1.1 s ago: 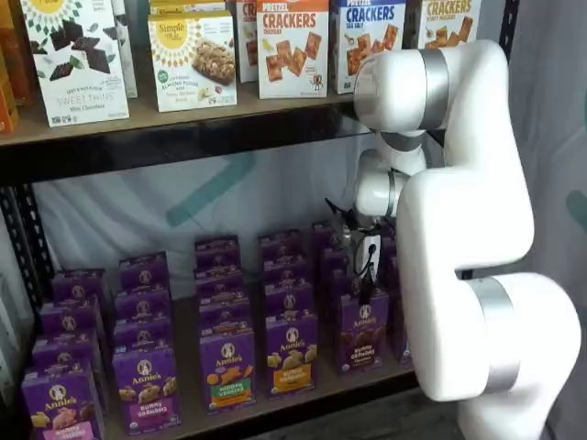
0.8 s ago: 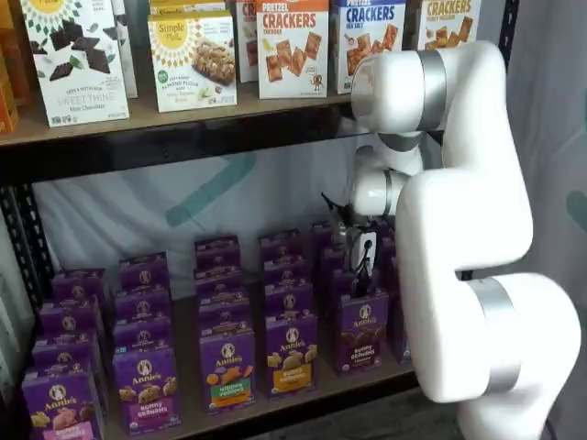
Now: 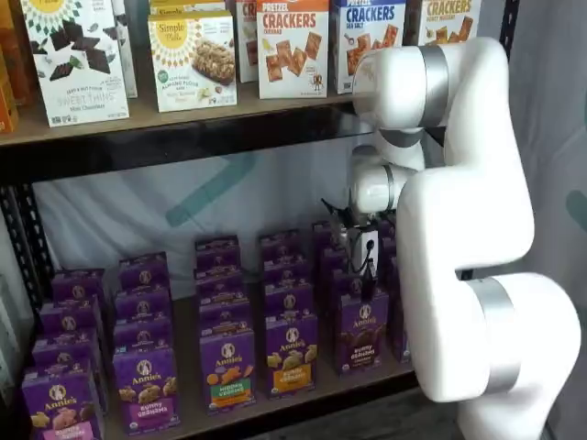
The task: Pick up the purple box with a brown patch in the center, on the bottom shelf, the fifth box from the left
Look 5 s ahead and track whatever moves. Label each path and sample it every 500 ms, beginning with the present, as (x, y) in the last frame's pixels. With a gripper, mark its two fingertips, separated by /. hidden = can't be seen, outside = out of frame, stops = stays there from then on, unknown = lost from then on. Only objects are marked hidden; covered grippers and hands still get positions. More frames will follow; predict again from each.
robot gripper: (366, 302)/(356, 283) (365, 307)/(356, 289) (367, 313)/(357, 295) (369, 319)/(359, 301) (369, 321)/(360, 304) (369, 320)/(362, 308) stops

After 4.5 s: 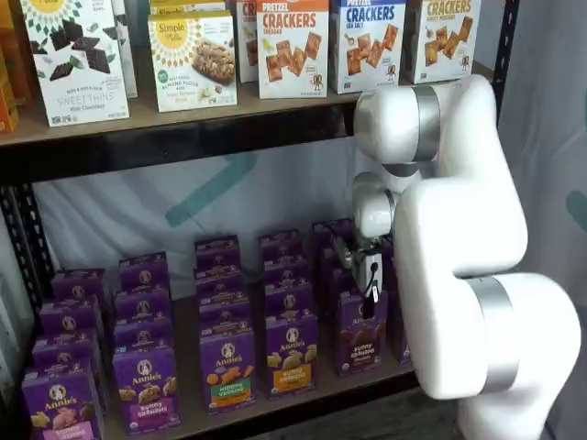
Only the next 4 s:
purple chocolate Bunny Grahams box: (361, 331) (360, 332) (358, 333) (360, 336) (361, 340) (361, 345) (357, 341) (354, 336) (352, 334)

